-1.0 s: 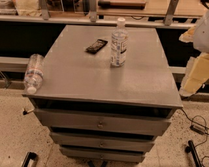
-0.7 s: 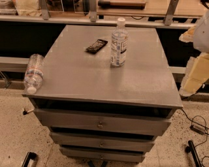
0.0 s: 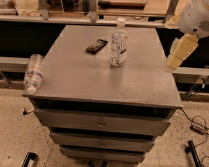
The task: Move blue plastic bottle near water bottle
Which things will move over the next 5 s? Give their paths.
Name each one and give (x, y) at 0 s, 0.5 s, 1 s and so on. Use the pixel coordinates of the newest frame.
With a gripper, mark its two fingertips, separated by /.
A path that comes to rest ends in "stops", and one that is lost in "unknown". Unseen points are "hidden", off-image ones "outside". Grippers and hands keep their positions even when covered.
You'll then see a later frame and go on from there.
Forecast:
clear plastic tea bottle with blue-white label: (119, 45) (120, 45) (119, 45) (119, 45) (117, 46) (116, 47) (116, 47) (116, 48) (115, 48) (113, 47) (112, 46)
robot gripper with yellow fingers: (167, 70)/(165, 25) (150, 60)/(148, 19) (133, 54)/(131, 18) (129, 49)/(126, 27) (128, 50)/(125, 28) (127, 54)/(125, 27) (120, 54)/(120, 31) (114, 55)/(116, 35) (111, 53)/(111, 39) (110, 52)/(109, 39) (108, 51)/(107, 37)

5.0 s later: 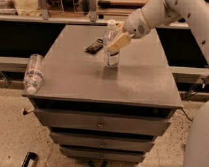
clear plastic tea bottle with blue-white label: (112, 46) (99, 34) (88, 31) (77, 34) (67, 41) (56, 47) (50, 53) (49, 54) (50, 57) (52, 61) (53, 62)
robot gripper with yellow fingers: (108, 51)/(107, 37) (94, 37)/(94, 24) (82, 34)/(82, 21) (72, 37)/(72, 23) (62, 44)/(62, 30) (52, 51)/(51, 36) (44, 56)/(43, 41) (46, 59)/(44, 43) (47, 62)/(45, 43) (54, 66)/(44, 37) (61, 66)/(49, 32)

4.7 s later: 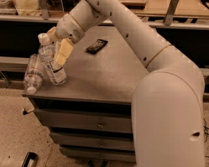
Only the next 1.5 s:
robot gripper with yellow fingers: (56, 67)/(44, 36) (64, 65)/(52, 31) (72, 63)/(60, 26) (77, 62)/(65, 22)

